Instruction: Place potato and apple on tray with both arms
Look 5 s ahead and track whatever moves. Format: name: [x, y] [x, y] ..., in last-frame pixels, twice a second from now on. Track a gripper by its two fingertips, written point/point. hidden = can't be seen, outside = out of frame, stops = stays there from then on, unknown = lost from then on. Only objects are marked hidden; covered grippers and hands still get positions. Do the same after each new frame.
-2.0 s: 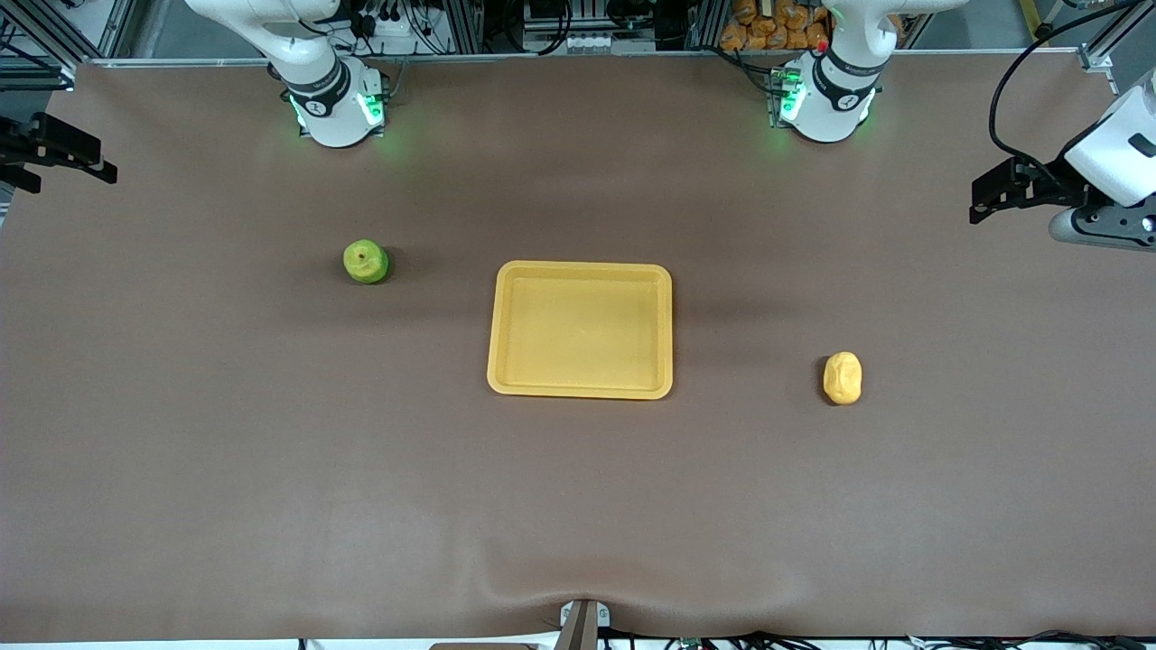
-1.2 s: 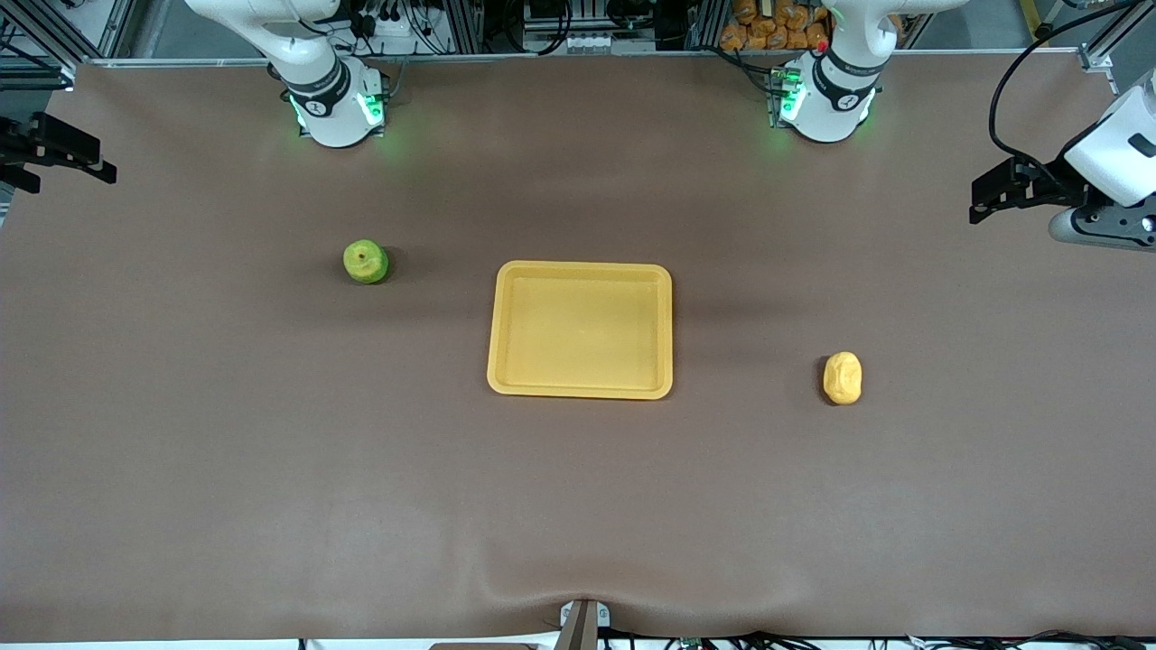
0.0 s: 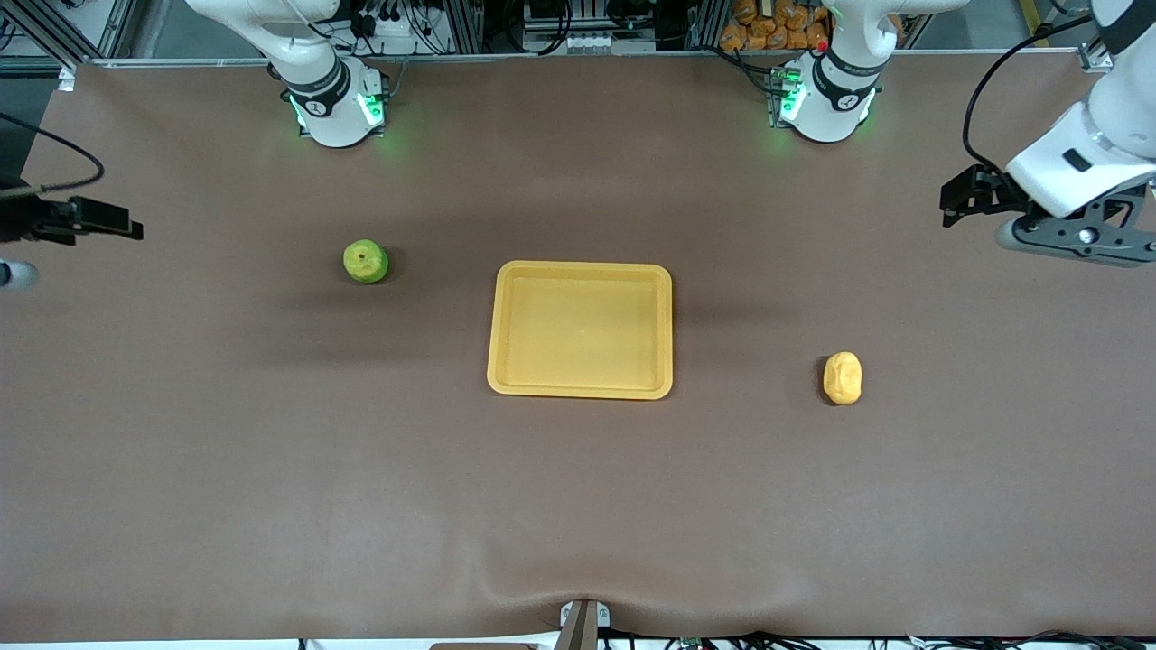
robot's left gripper: [953, 228]/[1032, 240] [944, 241]/[1021, 253] [953, 278]/[1024, 281] [895, 323]/[955, 328] [858, 348]/[911, 352] [837, 357]/[887, 362] [829, 374]/[876, 378] [826, 380]/[873, 384] [830, 384]/[857, 385] stops
robot's right gripper: [76, 237]/[139, 232] [112, 270]/[167, 267] [181, 287]/[229, 284] [235, 287]/[280, 288] [290, 279]/[335, 285] [303, 272]/[346, 280] [343, 266]/[385, 276] [340, 262]/[384, 270] stops

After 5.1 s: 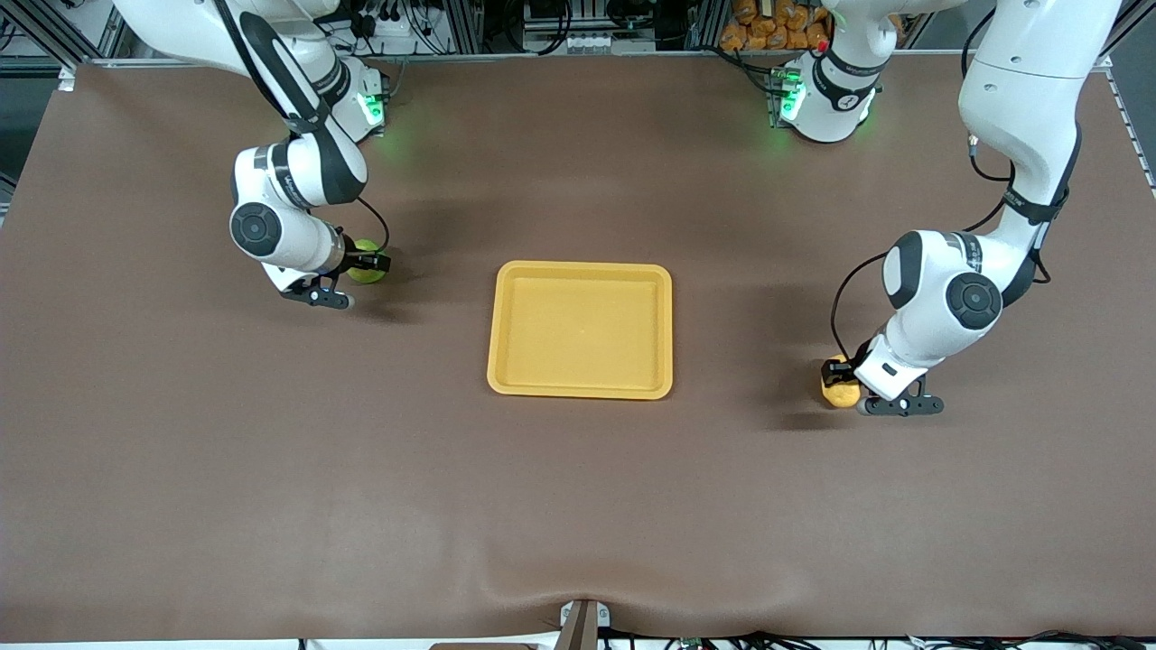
green apple: [365, 262] [361, 263] [356, 264] [364, 269] [402, 273] [454, 282] [485, 293] [522, 302] [536, 309] stops
yellow potato: [840, 381] [841, 383] [842, 384] [845, 395] [836, 386] [825, 379] [812, 379] [790, 362] [747, 344] [712, 330] hidden
robot's left gripper: [831, 388]/[857, 387] [832, 392]/[858, 390] [832, 392]/[857, 390] [835, 402]/[861, 400] [827, 394]/[853, 390] [816, 388]/[843, 383] [803, 388]/[829, 382] [783, 372]/[810, 365] [738, 354]/[765, 345] [703, 336]/[731, 329] [663, 317]/[690, 310]
robot's right gripper: [345, 259]/[381, 265] [344, 256]/[380, 263] [336, 260]/[374, 266] [344, 265]/[382, 273] [382, 268]/[419, 279] [437, 274]/[471, 290] [469, 284]/[502, 304] [505, 292]/[536, 315] [522, 296]/[551, 320] [511, 292]/[546, 321] [469, 284]/[506, 318]

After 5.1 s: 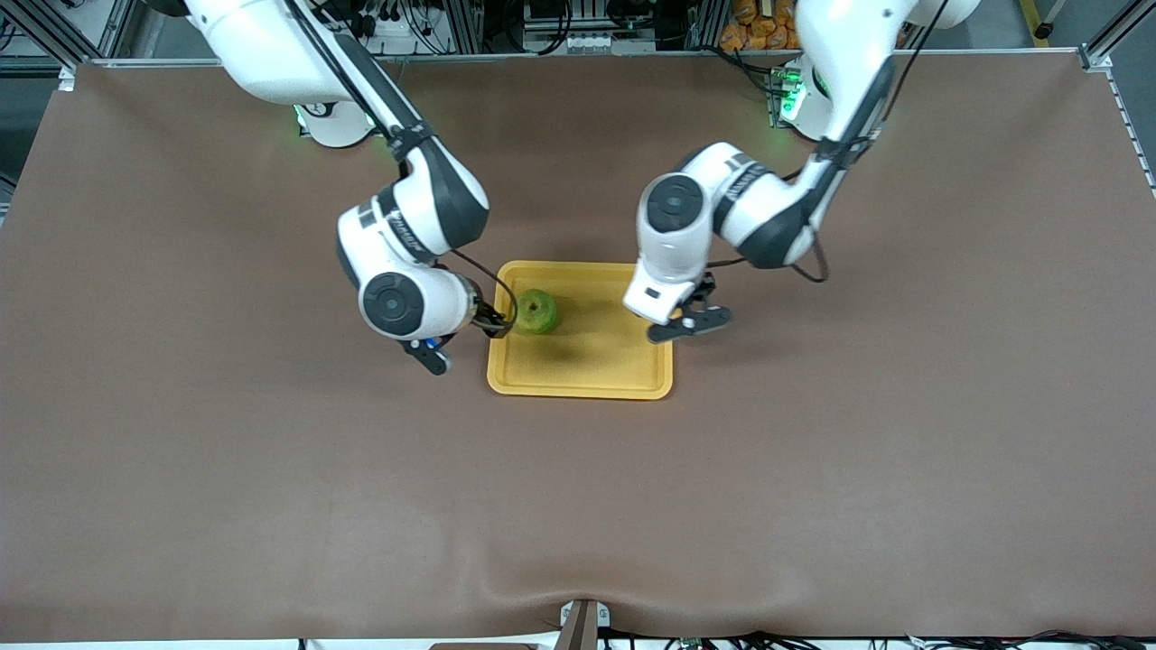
robot's left gripper: [658, 316]/[684, 309] [639, 315]/[666, 309] [630, 327]/[656, 322] [617, 330]/[661, 320] [615, 333]/[663, 318] [660, 327]/[715, 312] [745, 309]/[807, 300] [825, 300]/[890, 304] [880, 259]/[944, 272] [888, 230]/[954, 239] [922, 241]/[997, 241]
robot's right gripper: [463, 283]/[501, 317] [397, 271]/[442, 304] [333, 268]/[382, 298] [272, 271]/[324, 295] [200, 284]/[254, 294] [122, 292]/[189, 286] [37, 215]/[115, 209] [34, 173]/[113, 168] [58, 163]/[134, 166] stops

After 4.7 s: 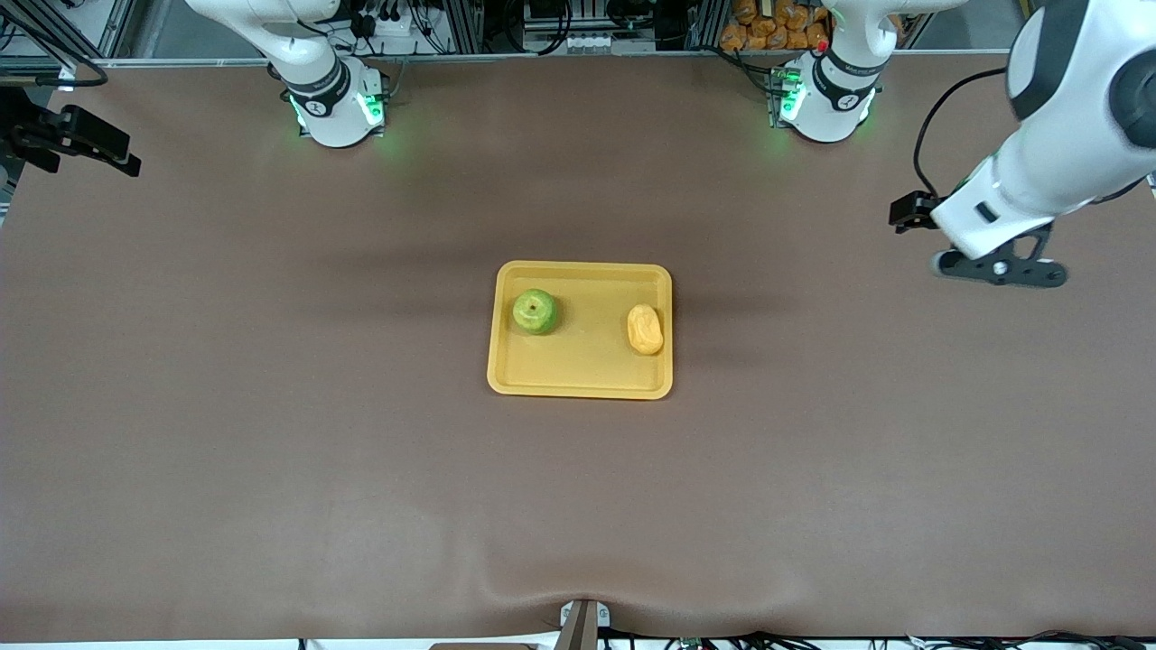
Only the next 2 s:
robot's left gripper: [905, 233]/[975, 240] [932, 239]/[1008, 237] [952, 233]/[1027, 230] [966, 210]/[1043, 209] [964, 205]/[1042, 210]

